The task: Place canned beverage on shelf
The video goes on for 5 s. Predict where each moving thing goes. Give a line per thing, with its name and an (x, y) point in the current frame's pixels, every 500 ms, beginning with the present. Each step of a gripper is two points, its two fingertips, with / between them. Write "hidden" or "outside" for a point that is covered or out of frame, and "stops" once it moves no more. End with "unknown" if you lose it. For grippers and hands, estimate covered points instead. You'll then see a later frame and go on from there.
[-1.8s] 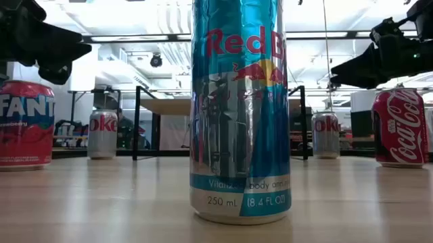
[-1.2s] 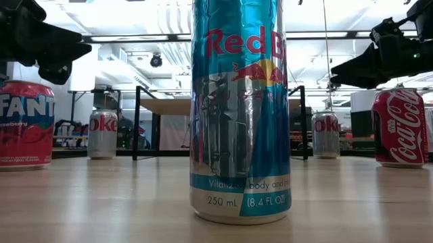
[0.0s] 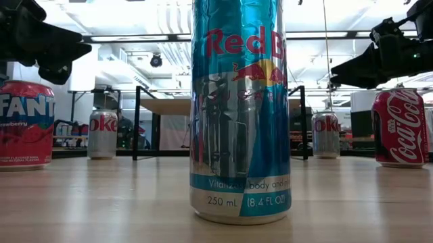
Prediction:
robot's right gripper: (331, 81)/(330, 87) (331, 81)/(330, 87) (330, 83)/(331, 85) (325, 60)/(329, 81) (320, 55)/(333, 73) (322, 64)/(345, 67) (323, 80)/(345, 78) (319, 95)/(342, 92) (314, 77)/(335, 79) (314, 78)/(334, 79) (309, 81)/(328, 83)

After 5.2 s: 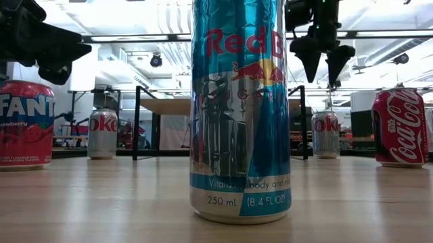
robot's right gripper: (310, 82)/(329, 83) (313, 101)/(333, 101) (313, 115)/(333, 114) (311, 115)/(330, 116) (316, 116)/(328, 116) (320, 111)/(327, 111) (321, 106)/(332, 107) (320, 105)/(332, 105) (323, 110)/(330, 111) (325, 113)/(329, 114) (321, 113)/(326, 114)

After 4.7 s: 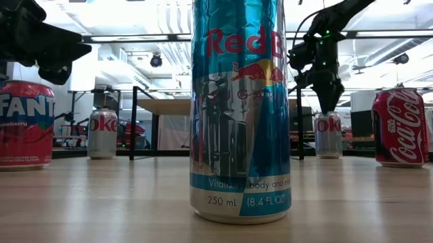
silver Diet Coke can: (328, 135) (329, 135) (330, 134) (331, 134) (337, 103) (311, 73) (279, 45) hidden hidden hidden hidden
robot's right gripper: (324, 113)/(328, 114) (321, 113)/(327, 115) (326, 121)/(330, 123) (328, 118)/(334, 121) (332, 88)/(341, 91) (320, 44)/(330, 54) (278, 34)/(287, 44) (258, 62)/(266, 67) (264, 67)/(272, 71) (265, 70)/(274, 74) (263, 69)/(275, 74)

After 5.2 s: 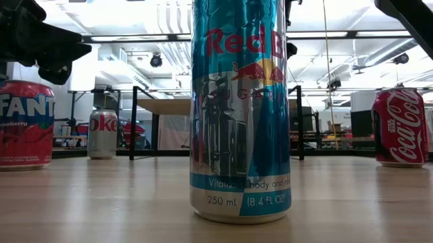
robot's right gripper: (263, 69)/(275, 74) (268, 59)/(284, 61) (267, 50)/(287, 54) (257, 58)/(278, 63) (249, 66)/(270, 71) (247, 69)/(268, 74) (243, 64)/(262, 71) (246, 65)/(267, 71) (247, 65)/(270, 71) (247, 66)/(269, 73) (236, 74)/(258, 81)

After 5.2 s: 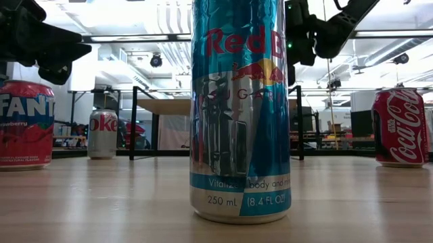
robot's right gripper: (237, 73)/(258, 79) (239, 72)/(250, 77) (229, 66)/(243, 73) (226, 62)/(245, 72) (225, 70)/(244, 76) (217, 76)/(238, 80) (211, 78)/(232, 81) (211, 82)/(228, 85) (218, 82)/(232, 84) (248, 75)/(263, 78) (251, 74)/(265, 77)

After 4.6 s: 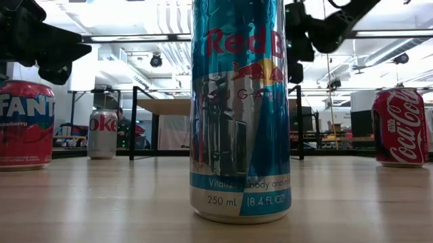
robot's right gripper: (251, 73)/(266, 77) (252, 77)/(266, 80) (250, 82)/(263, 85) (246, 86)/(260, 87) (249, 89)/(265, 91) (247, 86)/(266, 89) (250, 81)/(269, 86) (265, 74)/(285, 81) (312, 59)/(335, 75) (350, 60)/(382, 70) (359, 60)/(391, 64)

